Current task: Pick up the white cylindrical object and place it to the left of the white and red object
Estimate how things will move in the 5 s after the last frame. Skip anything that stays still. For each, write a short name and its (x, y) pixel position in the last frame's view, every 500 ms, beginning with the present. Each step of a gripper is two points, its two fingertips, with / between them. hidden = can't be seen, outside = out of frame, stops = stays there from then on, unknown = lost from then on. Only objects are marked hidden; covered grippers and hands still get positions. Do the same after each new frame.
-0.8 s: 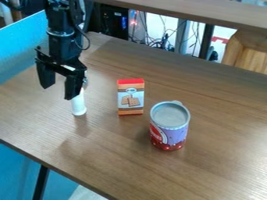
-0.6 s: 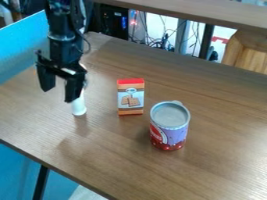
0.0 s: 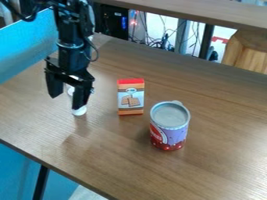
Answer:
white cylindrical spool: (78, 101) (83, 99) (86, 97) (89, 96) (88, 94) (81, 89) (52, 79) (21, 81) (14, 81) stops
black robot gripper: (55, 96)/(77, 108) (65, 97)/(87, 110) (71, 93)/(93, 105) (75, 91)/(98, 102) (76, 90)/(95, 99) (69, 85)/(85, 92) (38, 75)/(55, 80) (8, 76)/(25, 81) (2, 77)/(18, 81) (0, 68)/(15, 73) (0, 58)/(17, 66)

